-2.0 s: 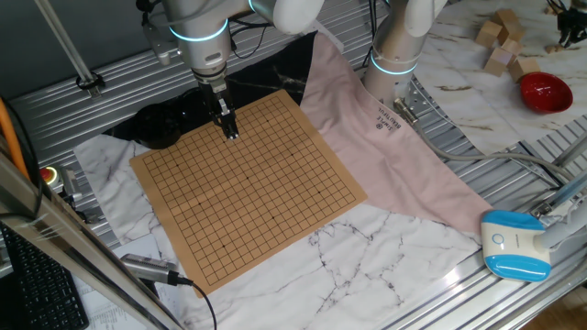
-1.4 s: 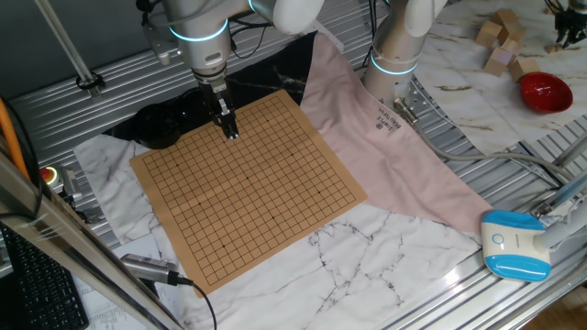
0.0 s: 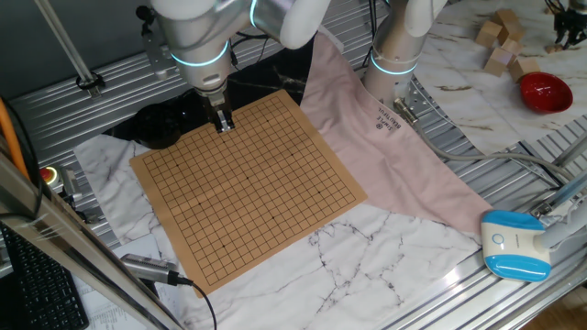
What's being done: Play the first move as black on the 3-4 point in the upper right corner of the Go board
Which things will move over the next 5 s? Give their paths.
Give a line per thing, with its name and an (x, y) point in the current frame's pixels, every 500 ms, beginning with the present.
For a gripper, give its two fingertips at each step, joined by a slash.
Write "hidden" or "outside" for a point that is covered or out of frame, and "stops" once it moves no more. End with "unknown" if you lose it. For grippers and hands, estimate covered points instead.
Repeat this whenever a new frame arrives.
gripper: (224, 128)/(223, 126) (224, 126)/(224, 126) (224, 126)/(224, 126) (224, 125)/(224, 125) (223, 123)/(223, 123) (218, 116)/(218, 116) (201, 108)/(201, 108) (188, 111)/(188, 111) (181, 112)/(181, 112) stops

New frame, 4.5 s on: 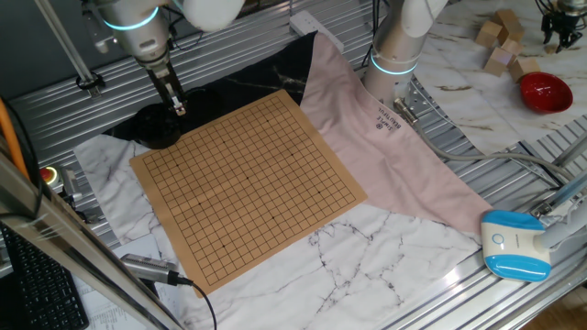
gripper: (182, 112)/(182, 112) (181, 112)/(181, 112) (182, 112)/(182, 112) (181, 113)/(181, 113) (181, 113)/(181, 113) (182, 112)/(182, 112) (176, 109)/(176, 109) (164, 110)/(164, 110) (161, 116)/(161, 116) (163, 121)/(163, 121) (164, 123)/(164, 123)

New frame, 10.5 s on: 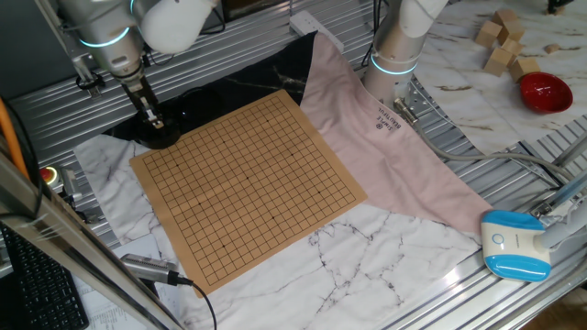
black Go stone: (160, 129) (160, 129) (165, 131) (179, 134) (192, 136) (187, 146) (183, 157) (179, 161) (182, 161) (189, 168) (195, 189)
gripper: (160, 125)/(160, 124) (160, 125)/(160, 124) (162, 128)/(161, 127) (181, 133)/(181, 132) (201, 134)/(200, 133) (193, 137)/(193, 136) (189, 154)/(188, 153) (188, 160)/(188, 159) (189, 159)/(188, 158) (190, 163)/(189, 162) (200, 191)/(199, 189)

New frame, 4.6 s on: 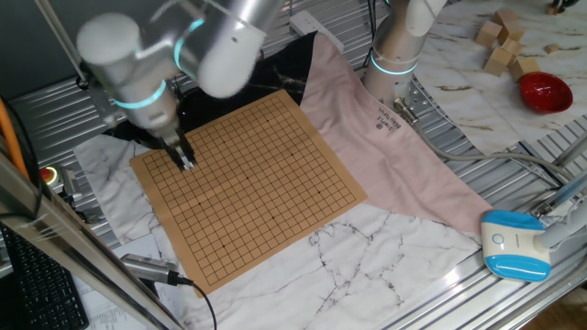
black Go stone: (189, 168) (197, 195) (203, 217) (203, 220) (206, 220) (214, 225) (222, 231) (230, 238) (223, 242) (224, 252) (227, 254)
gripper: (192, 169)/(192, 168) (202, 195)/(201, 194) (209, 212)/(209, 210) (209, 214)/(209, 213) (210, 214)/(209, 212) (211, 217)/(210, 216) (219, 234)/(219, 233) (228, 230)/(228, 229) (223, 234)/(223, 233) (225, 243)/(225, 242) (230, 244)/(229, 243)

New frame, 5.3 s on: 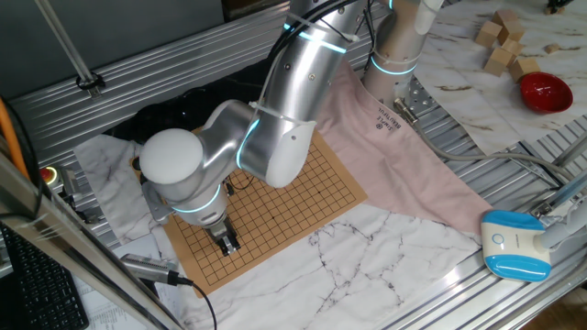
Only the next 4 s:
gripper: (231, 243)/(231, 242) (231, 244)/(231, 243) (233, 245)/(232, 243) (233, 246)/(232, 245) (235, 245)/(234, 244) (234, 243)/(234, 242) (236, 248)/(229, 237) (230, 242)/(225, 232) (222, 229)/(222, 229)

